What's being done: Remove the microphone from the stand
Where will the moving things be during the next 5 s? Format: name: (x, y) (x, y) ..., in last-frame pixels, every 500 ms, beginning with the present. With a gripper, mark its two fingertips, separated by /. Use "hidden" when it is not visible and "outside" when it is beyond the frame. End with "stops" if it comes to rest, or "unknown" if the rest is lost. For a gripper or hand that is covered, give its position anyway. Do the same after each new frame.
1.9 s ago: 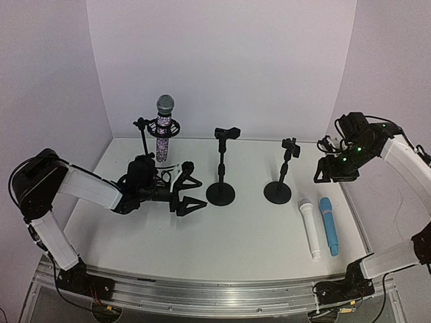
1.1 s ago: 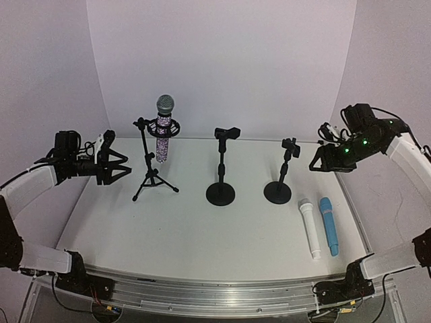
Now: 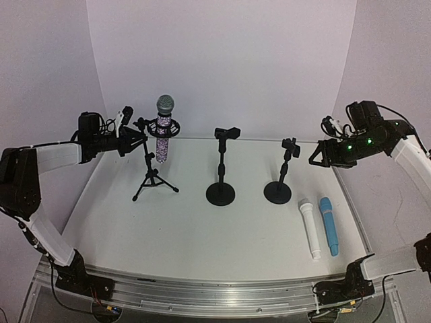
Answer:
glittery purple microphone: (164, 127) (165, 129) (171, 149) (182, 178) (185, 187) (187, 185) (188, 184) (189, 183) (189, 181) stops
black tripod microphone stand: (154, 154) (156, 157) (164, 175) (177, 199) (179, 204) (180, 203) (181, 202) (181, 202) (181, 200) stops
robot's left gripper: (145, 136)/(147, 139) (146, 135)/(147, 136) (150, 152)/(150, 153) (171, 178)/(171, 180) (175, 182)/(174, 185) (176, 181)/(176, 184) (177, 180)/(177, 183) (178, 181)/(177, 183) (178, 180)/(178, 182) (175, 178)/(174, 180) (175, 177)/(174, 180)
robot's right gripper: (310, 161)/(325, 162) (310, 160)/(325, 162) (311, 151)/(326, 154) (275, 139)/(290, 142) (201, 169)/(217, 177) (187, 193)/(199, 204) (181, 199)/(188, 208) (181, 200)/(185, 206) (183, 200)/(185, 205) (179, 198)/(182, 200) (179, 198)/(180, 195)

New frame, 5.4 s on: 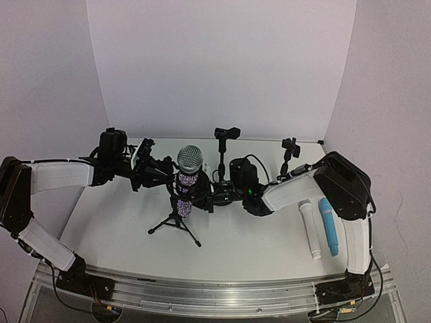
glittery purple microphone: (188, 178) (184, 184) (182, 186) (183, 185) (184, 184) (185, 184) (186, 182) (188, 182) stops
robot's left gripper: (174, 178)/(173, 180) (175, 180)/(173, 183) (175, 181)/(174, 183) (176, 180)/(175, 182) (176, 180)/(175, 182) (177, 179)/(176, 182) (178, 179)/(176, 181) (178, 179)/(177, 181) (179, 179)/(177, 181) (182, 176)/(180, 178) (183, 173)/(181, 175)
robot's right gripper: (179, 199)/(179, 194) (183, 208)/(193, 203) (182, 196)/(189, 206) (181, 192)/(185, 203) (182, 196)/(184, 202) (184, 196)/(185, 200) (183, 197)/(184, 197) (182, 197)/(182, 196) (183, 199)/(185, 193) (190, 194)/(200, 201) (188, 190)/(193, 199)

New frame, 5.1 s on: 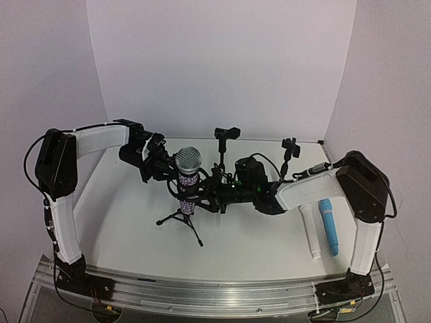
glittery purple microphone: (188, 178) (187, 175) (190, 173) (196, 170) (193, 171) (191, 174) (189, 177) (189, 180) stops
robot's right gripper: (188, 191)/(193, 201) (187, 194)/(188, 198) (187, 192)/(189, 196) (190, 193)/(192, 193) (187, 196)/(189, 193) (187, 199)/(189, 195) (200, 204)/(209, 206) (189, 191)/(192, 201) (189, 192)/(191, 202) (190, 193)/(191, 200) (189, 195)/(190, 198)

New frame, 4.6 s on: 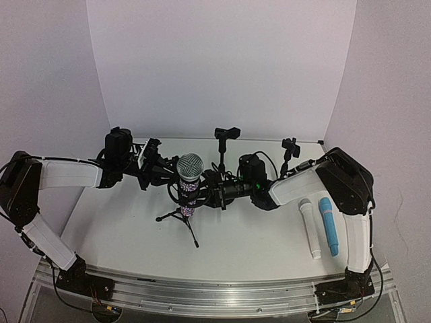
glittery purple microphone: (189, 182) (189, 182) (189, 183) (191, 180) (187, 181) (177, 183) (181, 182) stops
robot's right gripper: (190, 193)/(191, 200) (189, 195)/(190, 198) (188, 196)/(189, 198) (187, 200)/(189, 198) (186, 201)/(187, 198) (185, 202)/(187, 198) (195, 208)/(211, 200) (193, 194)/(202, 203) (191, 190)/(195, 199) (194, 195)/(197, 203) (192, 197)/(194, 204)

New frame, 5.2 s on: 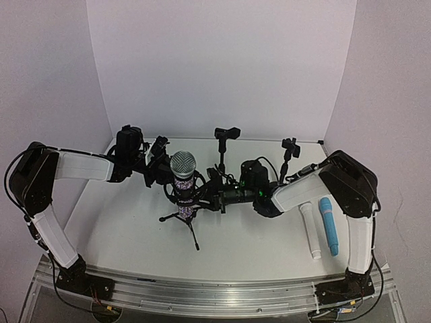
glittery purple microphone: (185, 182) (185, 180) (179, 182) (176, 190) (177, 192) (186, 201) (187, 200) (191, 199) (200, 204) stops
black tripod microphone stand: (182, 199) (182, 199) (180, 201) (178, 205) (178, 207) (183, 211) (184, 211) (185, 210) (190, 213) stops
robot's left gripper: (187, 176)/(185, 178) (187, 175)/(186, 177) (185, 178)/(183, 180) (183, 183)/(182, 186) (184, 184)/(183, 186) (183, 194)/(182, 196) (183, 193)/(183, 195) (184, 191)/(183, 193) (185, 189)/(184, 196) (183, 192)/(180, 204) (188, 194)/(183, 206)
robot's right gripper: (190, 195)/(192, 200) (190, 197)/(192, 200) (188, 206)/(190, 202) (186, 205)/(188, 200) (199, 235)/(208, 209) (211, 235)/(225, 210) (219, 207)/(239, 184) (187, 203)/(207, 177) (183, 195)/(196, 178) (189, 195)/(200, 180) (187, 199)/(200, 182)

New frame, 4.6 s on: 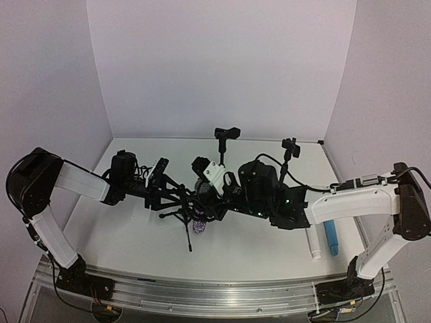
glittery purple microphone: (202, 204) (202, 205) (205, 204) (210, 203) (211, 202) (211, 202) (211, 198) (211, 192) (210, 186) (221, 153) (241, 142)
black tripod microphone stand: (191, 213) (191, 214) (193, 215) (195, 215) (195, 215) (195, 215) (195, 214) (196, 210) (197, 207) stops
robot's left gripper: (184, 191)/(181, 202) (188, 194)/(184, 205) (188, 197)/(187, 202) (188, 198)/(187, 202) (188, 197)/(188, 202) (189, 197)/(188, 202) (189, 196)/(188, 201) (190, 193)/(189, 198) stops
robot's right gripper: (189, 196)/(200, 181) (187, 199)/(200, 182) (191, 197)/(206, 178) (200, 204)/(217, 184) (204, 198)/(222, 180) (204, 198)/(219, 183) (204, 192)/(211, 184) (202, 187)/(210, 178) (201, 180)/(208, 171) (201, 152)/(209, 142) (244, 106)/(255, 102)

